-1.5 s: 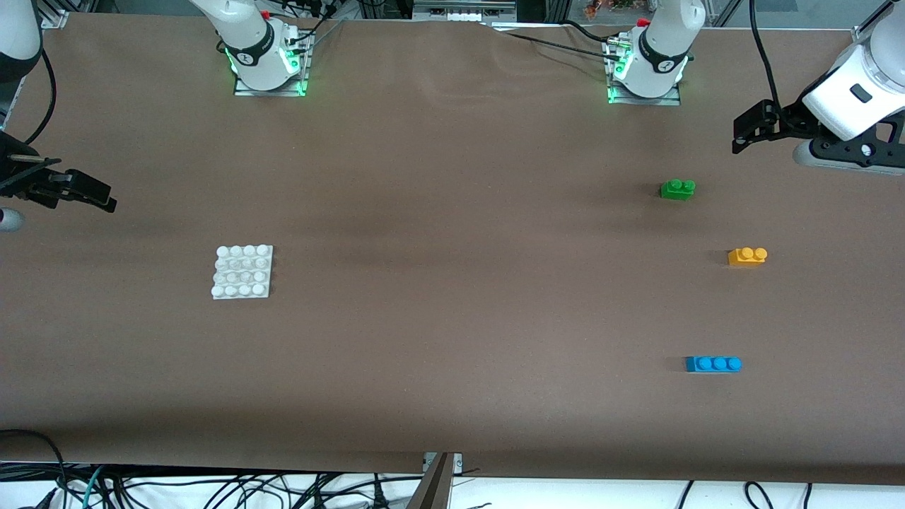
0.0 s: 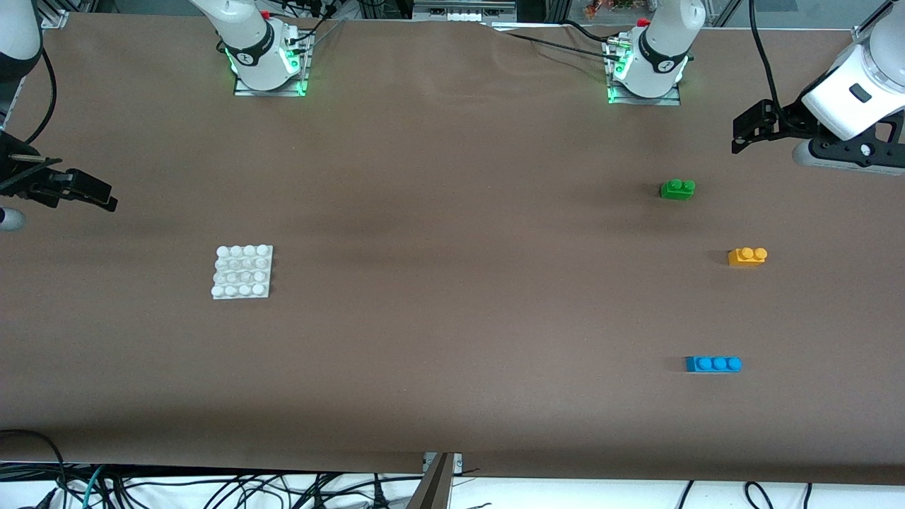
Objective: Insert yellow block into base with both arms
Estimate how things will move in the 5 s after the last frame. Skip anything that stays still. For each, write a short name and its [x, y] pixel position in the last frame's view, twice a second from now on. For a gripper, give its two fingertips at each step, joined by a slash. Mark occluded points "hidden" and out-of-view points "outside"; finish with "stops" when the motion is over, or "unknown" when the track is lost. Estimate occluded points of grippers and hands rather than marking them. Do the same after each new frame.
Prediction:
robot's right gripper: [59, 202]/[112, 206] [59, 202]/[112, 206] [59, 202]/[112, 206] [61, 200]/[114, 204] [62, 200]/[115, 203] [84, 208]/[133, 210] [135, 245]/[175, 248] [171, 262]/[206, 266] [192, 269]/[225, 271] [200, 269]/[233, 271] [203, 269]/[236, 269]

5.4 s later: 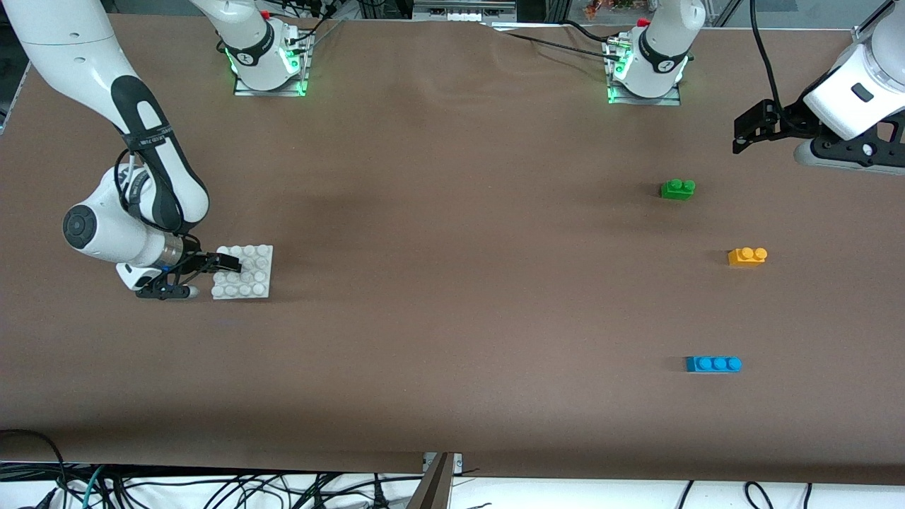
white studded base plate: [243, 271] [243, 271] [247, 272] [259, 274] [272, 276] [284, 278] [297, 279] [311, 280] [328, 280] [346, 280] [367, 274]
robot's right gripper: [205, 269]/[237, 269] [213, 268]/[238, 269] [216, 269]/[238, 269] [225, 270]/[246, 270] [242, 272]/[263, 272] [256, 274]/[278, 274] [269, 275]/[290, 275] [284, 277]/[305, 277] [303, 278]/[324, 278] [320, 277]/[341, 277] [341, 271]/[363, 271]

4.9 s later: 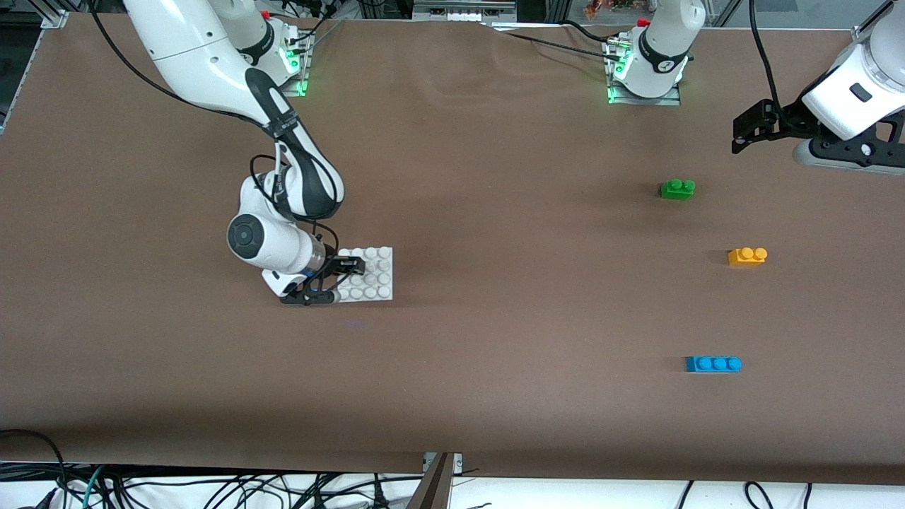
white studded base plate: [365, 274] [385, 274] [406, 272] [431, 267] [446, 264] [461, 261] [471, 260] [479, 259] stops
robot's right gripper: [338, 272]/[360, 271] [358, 271]/[379, 271] [378, 269]/[401, 269] [407, 262]/[429, 262] [422, 259]/[444, 259] [434, 258]/[457, 258] [443, 256]/[466, 256] [452, 256]/[476, 256] [450, 258]/[483, 258] [439, 260]/[474, 261] [413, 264]/[451, 266]

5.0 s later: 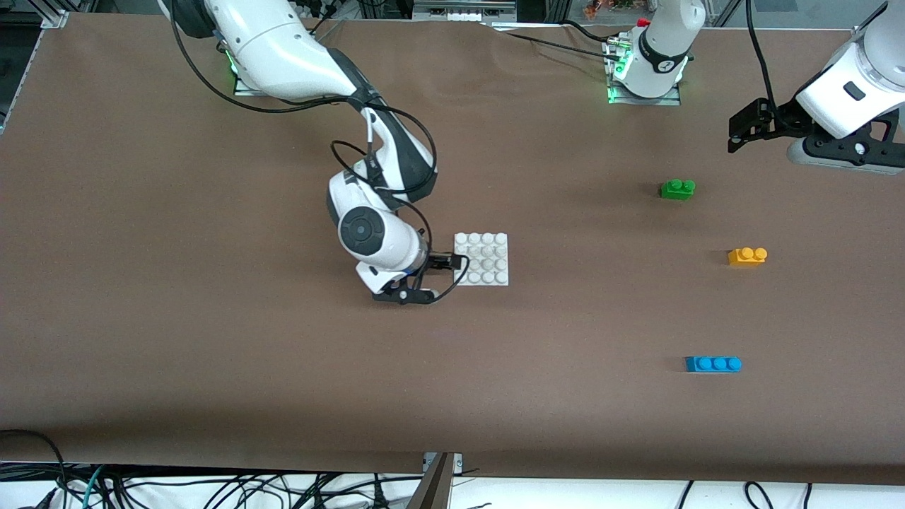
robot's right gripper: [411, 265]/[449, 267] [345, 268]/[384, 273] [277, 267]/[317, 271] [158, 258]/[203, 263] [103, 209]/[153, 213] [67, 167]/[119, 174] [67, 181]/[119, 188] [68, 192]/[121, 198] stops

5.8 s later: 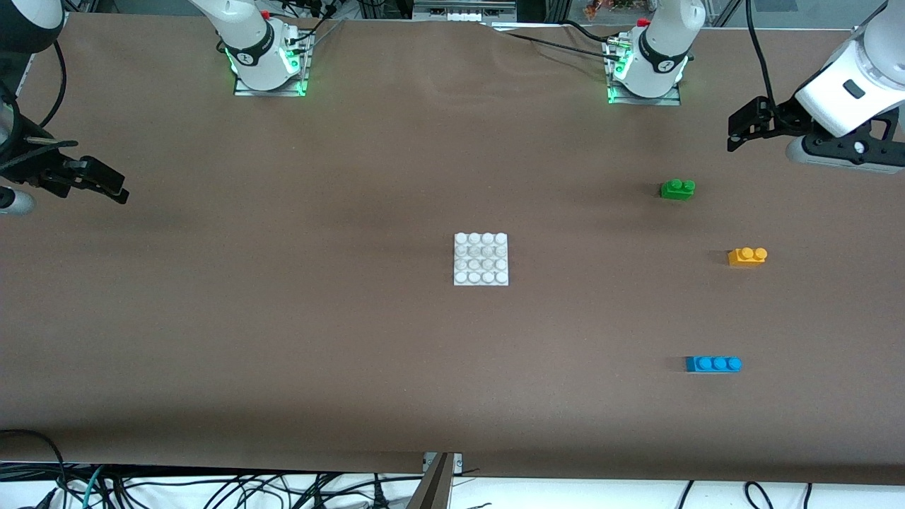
yellow block: [747, 257] [747, 257] [747, 257] [747, 257] [747, 257] [747, 257] [747, 257] [747, 257] [750, 255] [757, 252] [710, 245]
robot's left gripper: [732, 146]/[790, 153] [708, 175]/[760, 181] [676, 195]/[721, 201] [691, 204]/[734, 206] [727, 226]/[769, 228] [735, 242]/[775, 245] [729, 249]/[767, 252] [729, 251]/[768, 255] [733, 253]/[762, 256] [743, 252]/[771, 255] [713, 236]/[745, 241]

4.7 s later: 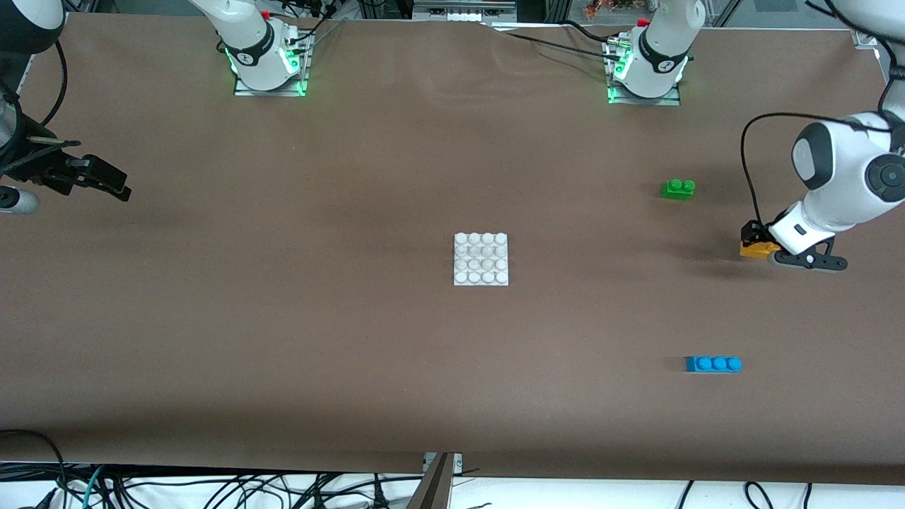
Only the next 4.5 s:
yellow block: [759, 250] [674, 241] [577, 234] hidden hidden hidden hidden hidden hidden hidden
robot's left gripper: [746, 242]/[775, 246] [665, 233]/[695, 239] [562, 225]/[591, 229] [484, 233]/[512, 232] [466, 237]/[492, 233] [469, 243]/[495, 239] stops

